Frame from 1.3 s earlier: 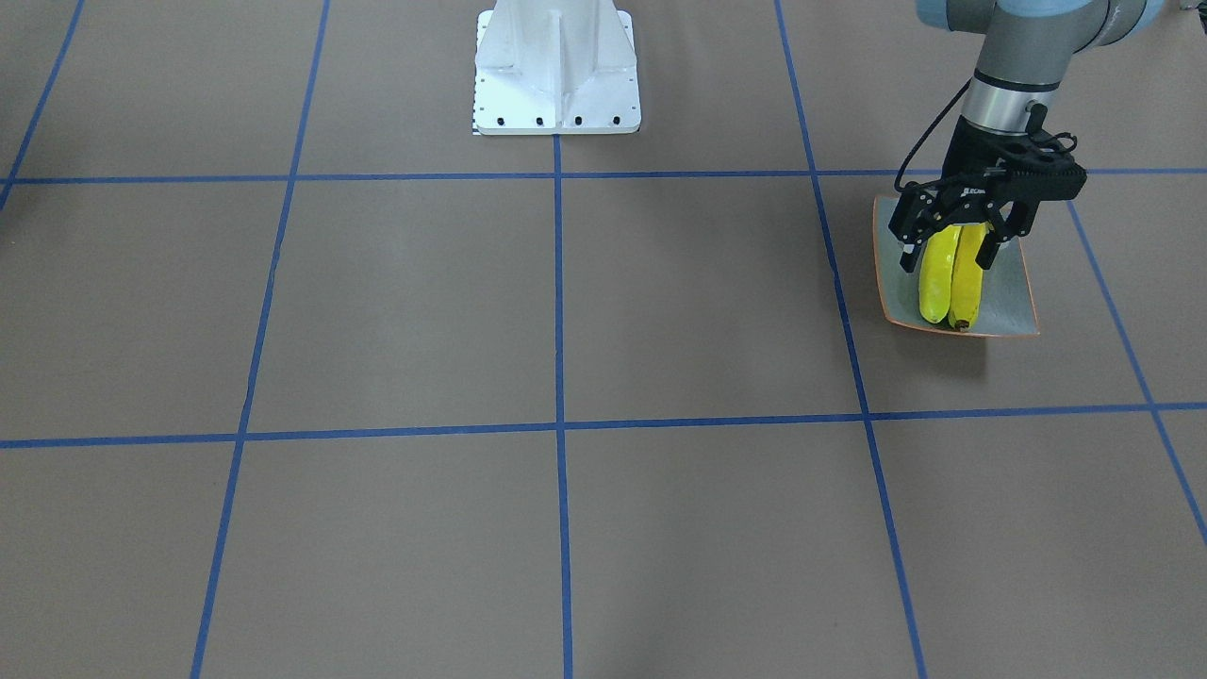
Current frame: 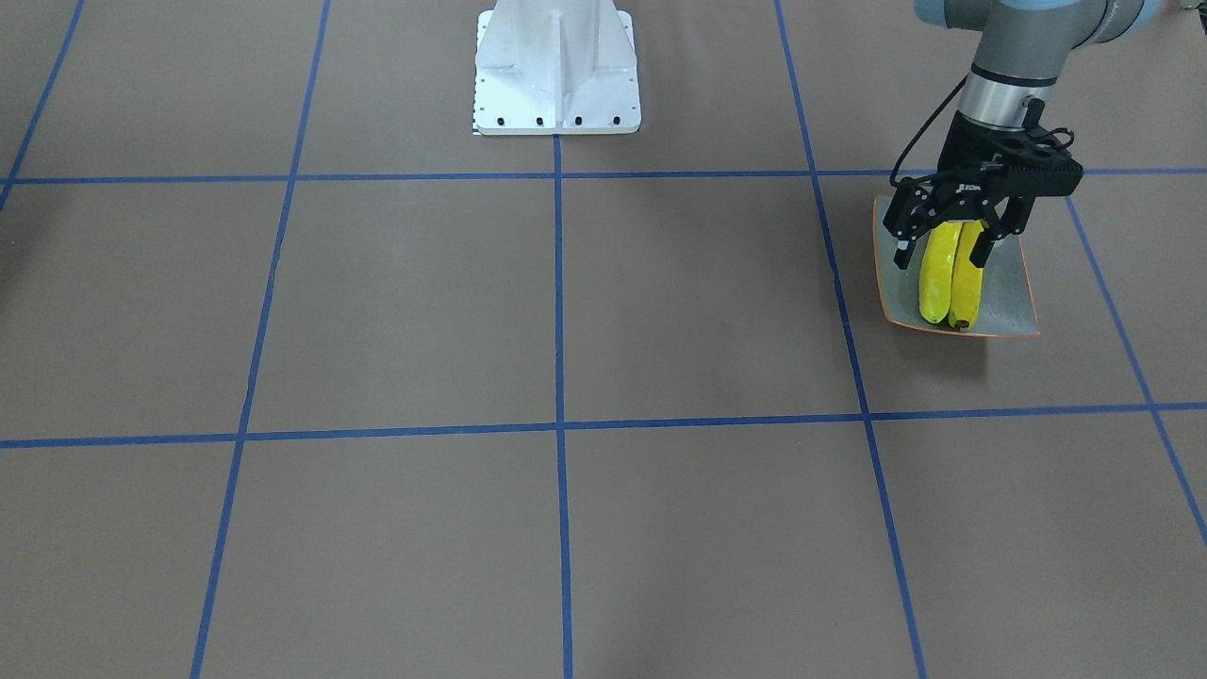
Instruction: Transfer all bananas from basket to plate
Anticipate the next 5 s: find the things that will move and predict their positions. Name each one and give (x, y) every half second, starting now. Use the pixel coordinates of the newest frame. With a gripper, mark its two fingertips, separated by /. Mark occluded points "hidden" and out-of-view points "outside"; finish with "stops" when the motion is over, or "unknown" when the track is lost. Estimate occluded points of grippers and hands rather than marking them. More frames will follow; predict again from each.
yellow banana: hidden hidden hidden (43, 324) (173, 285) (328, 232) (419, 193) (451, 162) (470, 128) (487, 97) (494, 89)
robot's left gripper: (972, 267)/(901, 268) (947, 271)/(877, 269) (867, 273)/(795, 259) (760, 244)/(687, 214) (661, 194)/(590, 146) (597, 155)/(526, 92) (561, 126)/(495, 55) (547, 113)/(484, 38) (542, 111)/(480, 35) (537, 109)/(477, 35) (531, 104)/(472, 31)
robot's right gripper: outside outside outside (34, 332)/outside (213, 300)/(177, 299) (366, 240)/(331, 243) (459, 171)/(424, 190) (495, 137)/(462, 160) (507, 98)/(474, 123) (507, 83)/(474, 109) (513, 73)/(480, 100)

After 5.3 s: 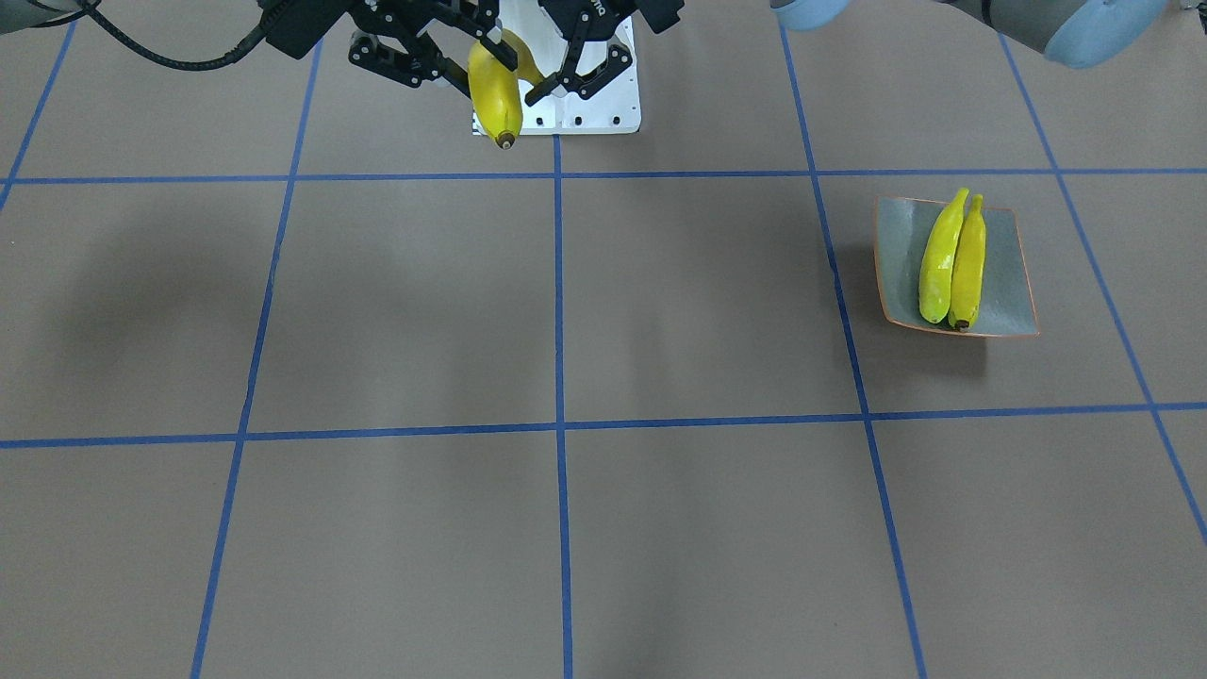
yellow banana: (498, 85) (502, 83) (505, 81) (516, 89) (527, 96) (539, 98) (600, 120) (696, 159) (793, 198) (844, 223) (878, 242)
robot's left gripper: (525, 100)/(469, 29) (501, 84)/(470, 45) (499, 82)/(471, 47) (503, 85)/(476, 50) (527, 98)/(500, 66) (533, 93)/(505, 61) (567, 115)/(539, 88) (679, 149)/(649, 135) (790, 198)/(759, 197) (887, 218)/(855, 223) (937, 237)/(905, 242)
robot's right gripper: (519, 68)/(486, 95) (522, 64)/(490, 92) (530, 40)/(468, 96) (505, 63)/(435, 121) (421, 179)/(347, 217) (389, 208)/(315, 242) (328, 240)/(253, 270) (131, 327)/(48, 353) outside outside outside

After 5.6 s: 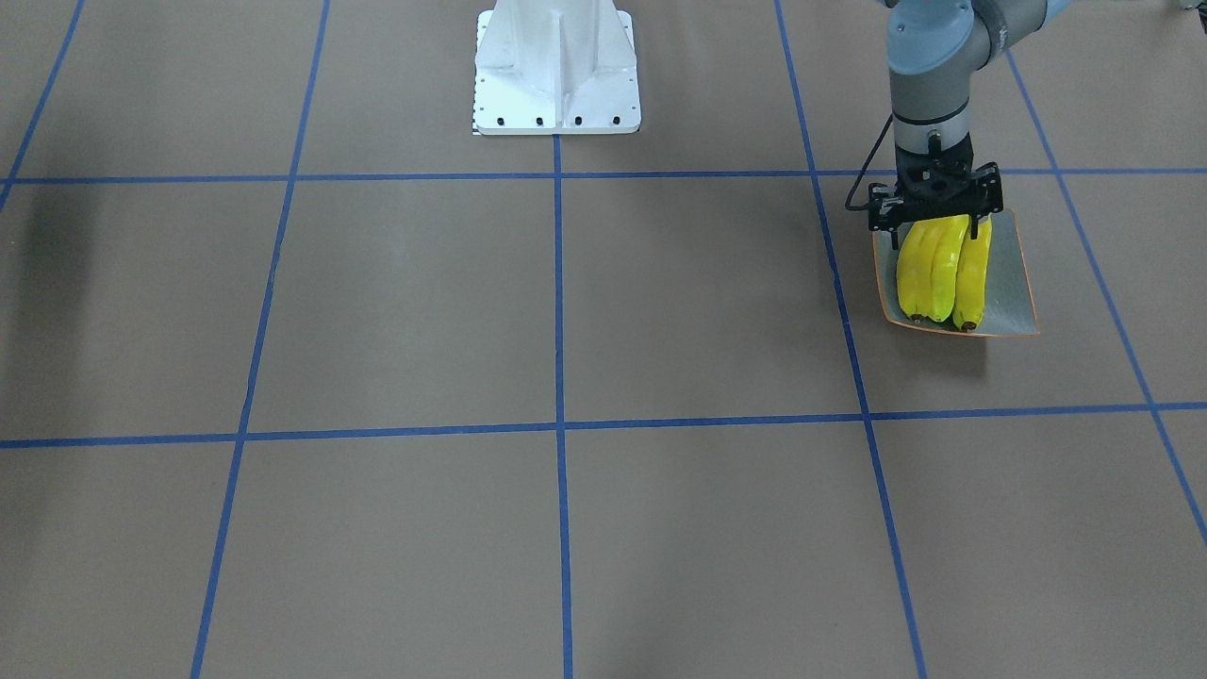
robot's left gripper: (969, 238)/(898, 247) (937, 221)/(860, 219) (919, 218)/(841, 213) (918, 218)/(841, 213) (920, 218)/(842, 215) (920, 218)/(843, 215) (920, 218)/(843, 215) (919, 217)/(841, 213) (917, 215)/(839, 211) (897, 206)/(821, 198) (850, 193)/(774, 182)

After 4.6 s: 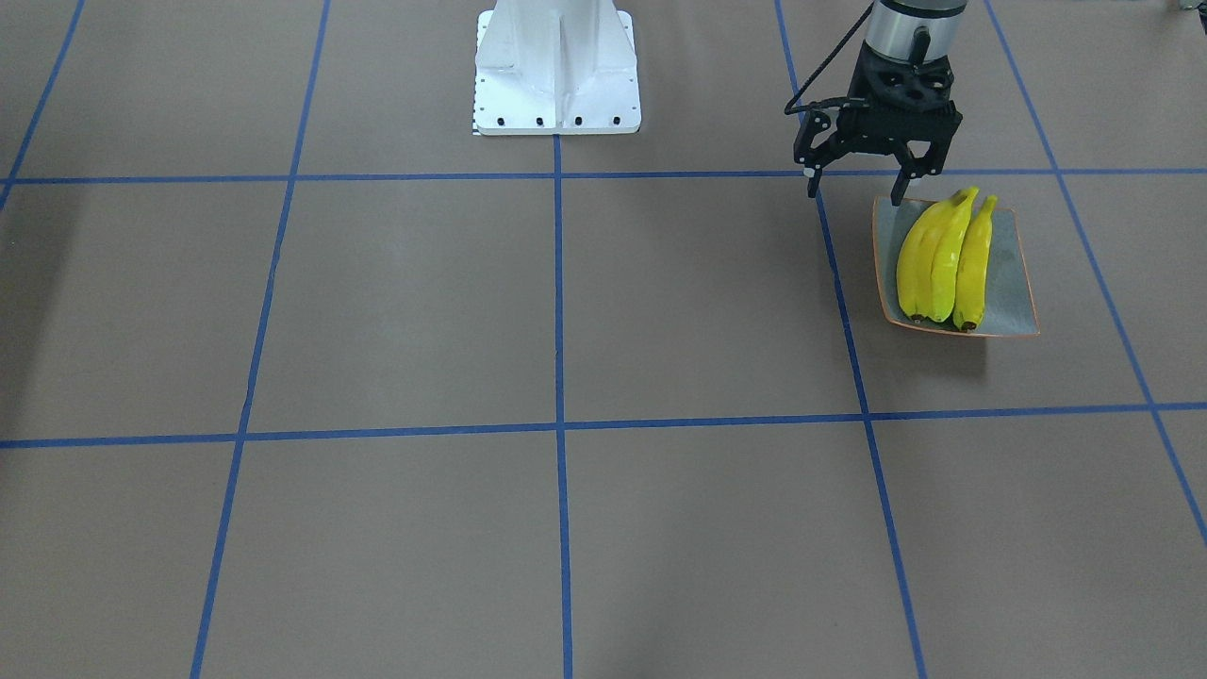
large yellow banana: hidden hidden hidden hidden hidden (215, 196) (291, 156) (367, 115) (412, 84) (429, 66) (438, 57)
robot's left gripper: (892, 204)/(815, 196) (843, 191)/(767, 179) (771, 169)/(694, 149) (654, 156)/(583, 107) (602, 137)/(533, 73) (577, 130)/(506, 61) (542, 112)/(469, 36) (516, 87)/(444, 2) (499, 71)/outside (488, 88)/outside (478, 81)/outside
robot's right gripper: outside outside outside (18, 253)/outside (149, 226)/(119, 229) (238, 171)/(208, 177) (326, 120)/(293, 135) (396, 87)/(362, 108) (420, 63)/(387, 88) (437, 43)/(405, 69) (447, 39)/(415, 65)

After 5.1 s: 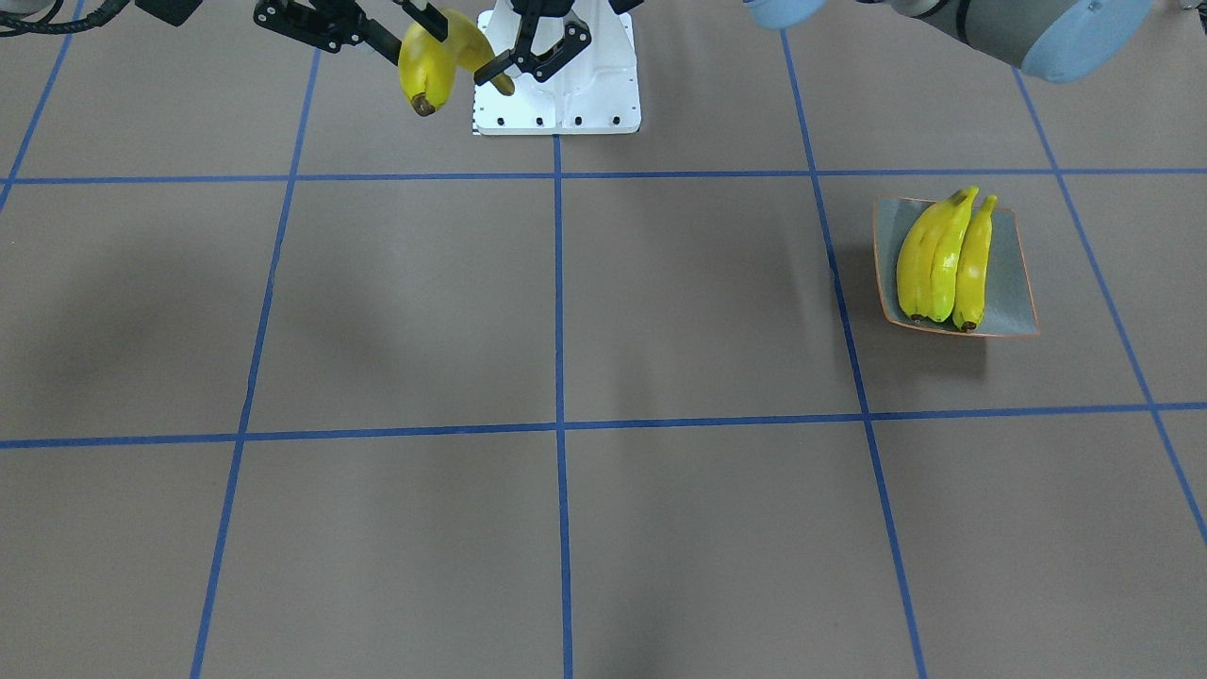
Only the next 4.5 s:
large yellow banana: (441, 55) (445, 52) (447, 52) (453, 57) (463, 65) (532, 102) (646, 146) (776, 186) (885, 224) (933, 249)
robot's left gripper: (475, 77)/outside (466, 72)/outside (441, 53)/(410, 10) (445, 56)/(414, 15) (467, 81)/(438, 43) (550, 122)/(519, 96) (670, 149)/(635, 135) (818, 200)/(782, 193) (918, 226)/(883, 221) (951, 252)/(919, 240)
robot's right gripper: (448, 35)/(416, 62) (450, 23)/(418, 51) (449, 20)/(420, 46) outside/(395, 55) (408, 27)/(332, 91) (282, 176)/(206, 215) (88, 308)/(6, 336) outside outside outside

